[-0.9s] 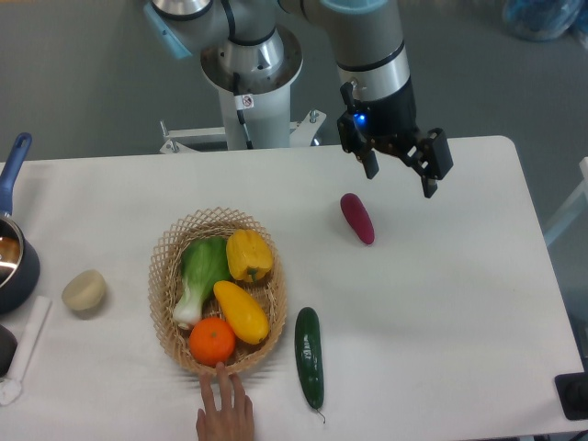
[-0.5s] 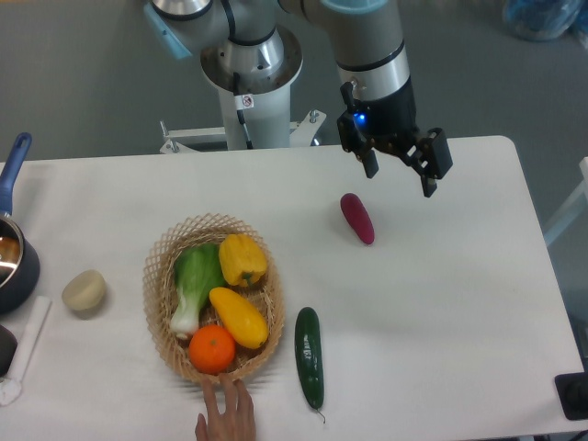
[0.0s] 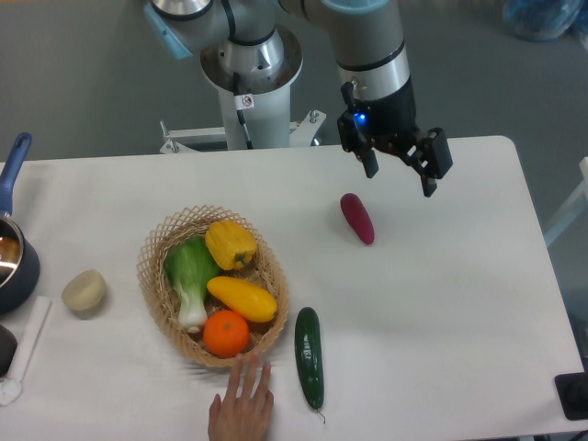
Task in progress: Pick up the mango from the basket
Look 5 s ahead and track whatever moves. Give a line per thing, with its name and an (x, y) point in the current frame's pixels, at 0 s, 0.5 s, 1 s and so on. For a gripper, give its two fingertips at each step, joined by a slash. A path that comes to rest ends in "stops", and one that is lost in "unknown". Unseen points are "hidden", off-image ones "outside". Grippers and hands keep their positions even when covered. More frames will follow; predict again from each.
yellow mango: (243, 299) (248, 292) (253, 286) (257, 281) stops
wicker basket: (213, 287) (217, 285) (221, 283) stops
orange fruit: (226, 333) (238, 329) (249, 324) (258, 320) stops
gripper: (433, 188)/(378, 172) (425, 192)/(369, 179) (404, 204)/(346, 197) (394, 225)/(339, 218) (367, 252)/(324, 226) (322, 277)/(292, 240) (299, 284)/(273, 246) (292, 291)/(267, 252) (291, 293)/(267, 253) (292, 295)/(267, 256) (290, 296)/(264, 258)

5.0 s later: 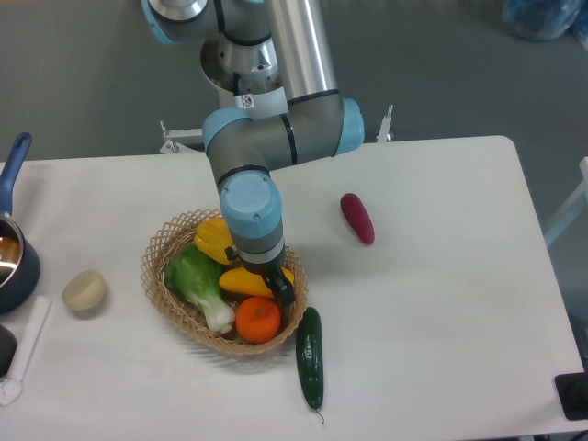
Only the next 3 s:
yellow mango: (257, 281) (257, 280) (254, 283) (253, 282) (254, 284) (298, 290) (342, 297)
gripper: (290, 296)/(264, 258) (290, 295)/(264, 257) (286, 290)/(269, 266) (283, 284)/(272, 270) (287, 284)/(274, 270) (332, 297)/(313, 286) (375, 295)/(353, 285)

